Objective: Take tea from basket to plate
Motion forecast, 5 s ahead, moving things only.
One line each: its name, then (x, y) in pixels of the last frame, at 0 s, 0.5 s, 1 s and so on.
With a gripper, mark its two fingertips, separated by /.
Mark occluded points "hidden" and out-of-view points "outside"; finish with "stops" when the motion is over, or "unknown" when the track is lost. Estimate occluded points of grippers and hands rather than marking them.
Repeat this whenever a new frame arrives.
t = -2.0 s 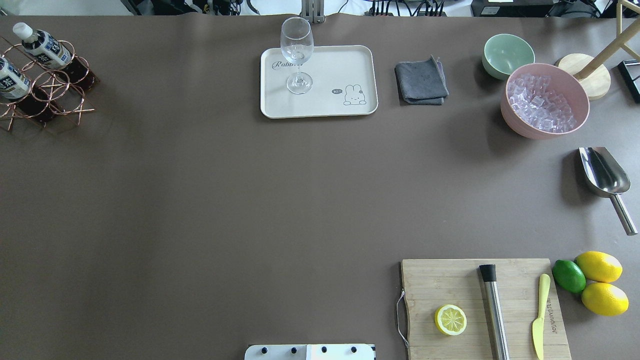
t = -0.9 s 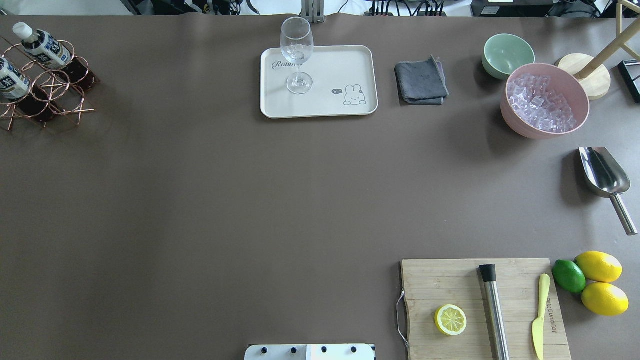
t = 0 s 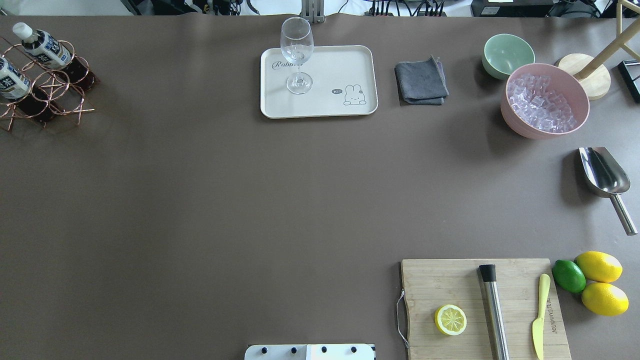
copper wire basket: (30, 80) (30, 80) (30, 80) (30, 80) (30, 80) (30, 80) (30, 79) (29, 78) (23, 69) (42, 61) (106, 80)
tea bottle with white cap: (56, 57) (56, 57) (56, 57) (56, 57) (56, 57) (56, 57) (56, 56) (54, 54) (47, 44) (68, 33) (139, 52)
tea bottle with white cap: (20, 88) (20, 88) (20, 88) (20, 88) (20, 88) (20, 88) (20, 88) (19, 88) (11, 84) (30, 75) (99, 94)

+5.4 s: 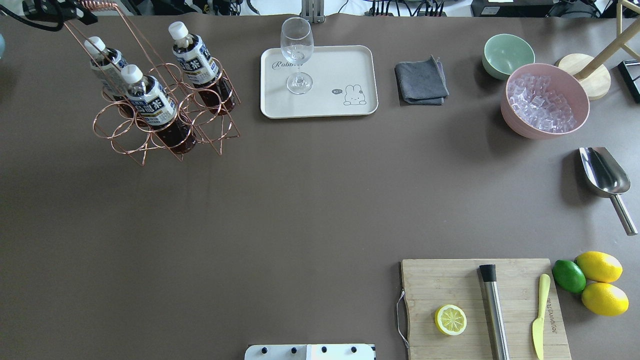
copper wire basket: (163, 98) (208, 117) (250, 142) (282, 151) (292, 160) (293, 161) (295, 163) stops
tea bottle with white cap: (203, 70) (255, 95) (294, 119) (322, 124) (332, 135) (333, 136) (334, 138) (332, 140) stops
tea bottle with white cap: (160, 111) (209, 131) (251, 156) (283, 162) (293, 172) (294, 174) (295, 176) stops
tea bottle with white cap: (116, 79) (171, 93) (211, 120) (240, 126) (252, 135) (253, 136) (254, 137) (252, 140) stops
robot's left gripper: (87, 6)/(87, 18) (175, 43)/(175, 55) (227, 64)/(228, 77) (264, 85)/(265, 97) (285, 90)/(286, 101) (292, 95)/(293, 106) (290, 95)/(291, 106) (285, 98)/(287, 109) (284, 99)/(285, 111) (281, 102)/(283, 114) (283, 104)/(284, 116)
robot's right gripper: outside outside outside outside (603, 98)/(626, 76) (554, 105)/(572, 80) (479, 93)/(500, 70) (414, 90)/(438, 67) (364, 106)/(391, 82) (327, 103)/(357, 81) (318, 116)/(348, 94)

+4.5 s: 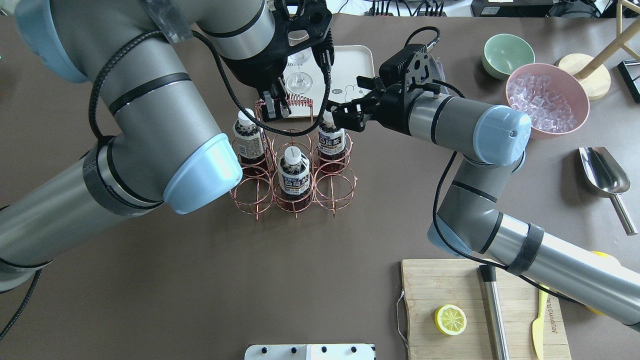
copper wire basket: (293, 167) (294, 168) (294, 168) (295, 168) (296, 167) (296, 167) (297, 166) (297, 166) (299, 158) (289, 135) (281, 112)
tea bottle with white cap: (331, 142) (332, 143) (332, 141) (335, 129) (338, 117) (344, 98) (355, 72) (366, 46) (360, 46) (350, 55) (344, 60)
tea bottle with white cap: (294, 180) (294, 181) (294, 181) (295, 180) (296, 179) (297, 179) (297, 178) (297, 178) (300, 170) (290, 148) (282, 127)
tea bottle with white cap: (250, 143) (251, 144) (251, 145) (251, 145) (251, 145) (251, 145) (251, 145) (251, 145) (256, 136) (243, 116) (235, 100)
robot's left gripper: (281, 102)/(283, 114) (283, 104)/(284, 116) (284, 106)/(285, 118) (283, 105)/(285, 116) (283, 103)/(284, 115) (283, 103)/(284, 115) (283, 103)/(284, 114) (283, 102)/(284, 114) (279, 95)/(280, 107) (266, 71)/(268, 83) (240, 40)/(241, 52)
robot's right gripper: (327, 103)/(356, 81) (318, 116)/(348, 94) (318, 120)/(340, 103) (323, 109)/(333, 100) (323, 85)/(335, 76) (336, 55)/(349, 46) (360, 25)/(374, 16) outside (355, 9)/(368, 4) (344, 22)/(356, 17) (335, 31)/(347, 26)

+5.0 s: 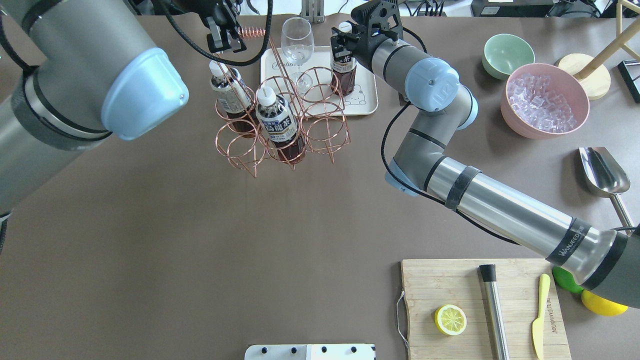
copper wire basket: (280, 110) (215, 79) (150, 64) (84, 57) (54, 58) (41, 64) (36, 71) (37, 77) (39, 81) (41, 83) (42, 85)
tea bottle with white cap: (281, 125) (215, 93) (148, 76) (75, 65) (40, 65) (27, 70) (22, 76) (24, 82) (27, 87) (28, 93) (28, 97)
tea bottle with white cap: (234, 99) (168, 64) (102, 47) (36, 34) (9, 37) (4, 47) (2, 55) (4, 61) (8, 63) (12, 66) (14, 68)
robot's left gripper: (235, 36)/(237, 48) outside/(163, 3) outside outside outside outside outside outside outside outside outside
robot's right gripper: (334, 32)/(346, 26) (319, 37)/(351, 23) (321, 21)/(355, 6) (341, 10)/outside (404, 43)/(441, 33) (471, 76)/(510, 71) (559, 87)/(600, 89) outside outside stops

